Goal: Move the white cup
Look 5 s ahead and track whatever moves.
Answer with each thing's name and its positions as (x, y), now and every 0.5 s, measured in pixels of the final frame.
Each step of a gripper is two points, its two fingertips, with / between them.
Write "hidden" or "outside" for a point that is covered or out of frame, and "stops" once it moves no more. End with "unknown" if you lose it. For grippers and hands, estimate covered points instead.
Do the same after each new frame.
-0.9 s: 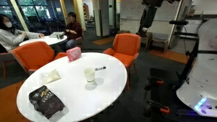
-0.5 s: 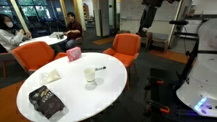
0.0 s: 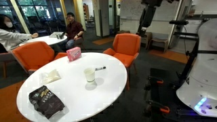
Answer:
white paper cup: (90, 75) (90, 75) (90, 75) (90, 75) (90, 75) (90, 75) (92, 74) (98, 72) (111, 73) (112, 71) (109, 70)
gripper: (139, 32)/(140, 36) (122, 32)/(118, 35) (105, 43)/(98, 46) (98, 57)/(90, 60) (98, 64)/(91, 68) (98, 70)/(93, 72) (96, 71)/(95, 71) (100, 68)/(99, 68) (113, 68)/(113, 68) (114, 67)/(114, 67) (111, 66)/(111, 66)

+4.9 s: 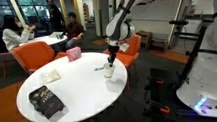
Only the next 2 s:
white paper cup: (109, 70) (111, 66) (113, 66) stops
gripper: (111, 66)/(111, 66) (112, 62)/(112, 62) (116, 62)/(115, 63) (116, 64)/(115, 64) (114, 58)/(110, 60)

